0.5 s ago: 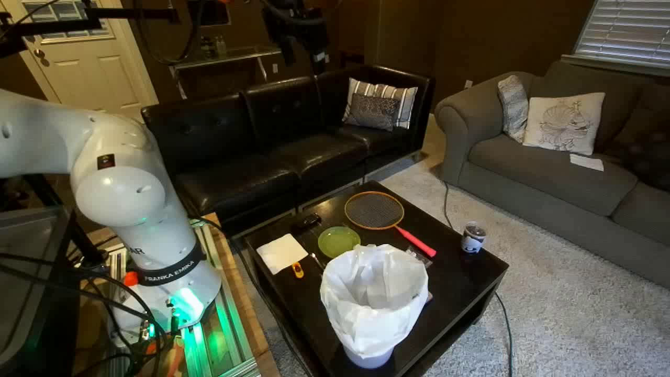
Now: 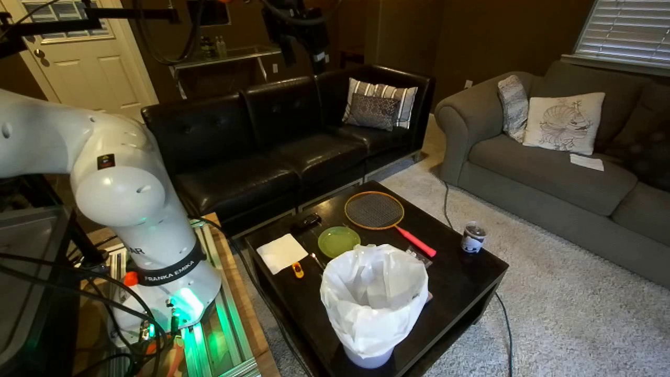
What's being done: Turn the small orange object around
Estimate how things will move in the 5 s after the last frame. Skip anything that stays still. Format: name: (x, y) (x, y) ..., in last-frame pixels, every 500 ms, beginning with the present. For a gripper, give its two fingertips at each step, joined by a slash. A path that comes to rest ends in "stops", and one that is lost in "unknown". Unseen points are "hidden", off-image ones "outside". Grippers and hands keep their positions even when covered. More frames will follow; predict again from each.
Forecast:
gripper: (323, 72)/(296, 65) (316, 83)/(290, 76) (296, 122)/(271, 114) (293, 147)/(269, 138) (295, 155)/(272, 146) (287, 172)/(263, 163) (280, 191)/(256, 184) (283, 207)/(261, 200) (285, 208)/(262, 202) (287, 223)/(264, 220) (291, 232)/(269, 233)

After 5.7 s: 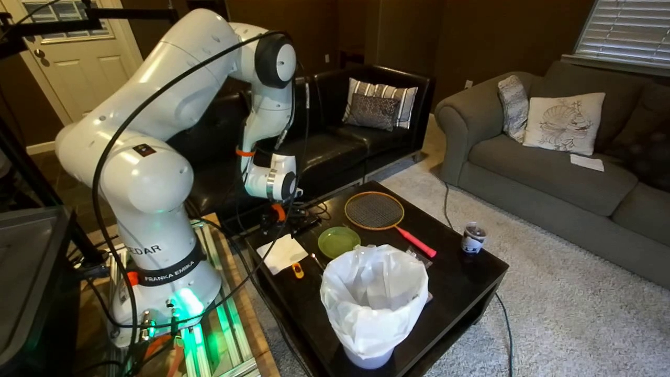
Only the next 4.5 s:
gripper: (292, 237)/(270, 239) (298, 244)/(277, 247) (304, 252)/(283, 257) (305, 257)/(285, 263) (309, 261)/(289, 268) (311, 262)/(290, 269) (311, 264)/(291, 271) (310, 266)/(292, 272) (305, 269)/(297, 272) (305, 269)/(297, 272)

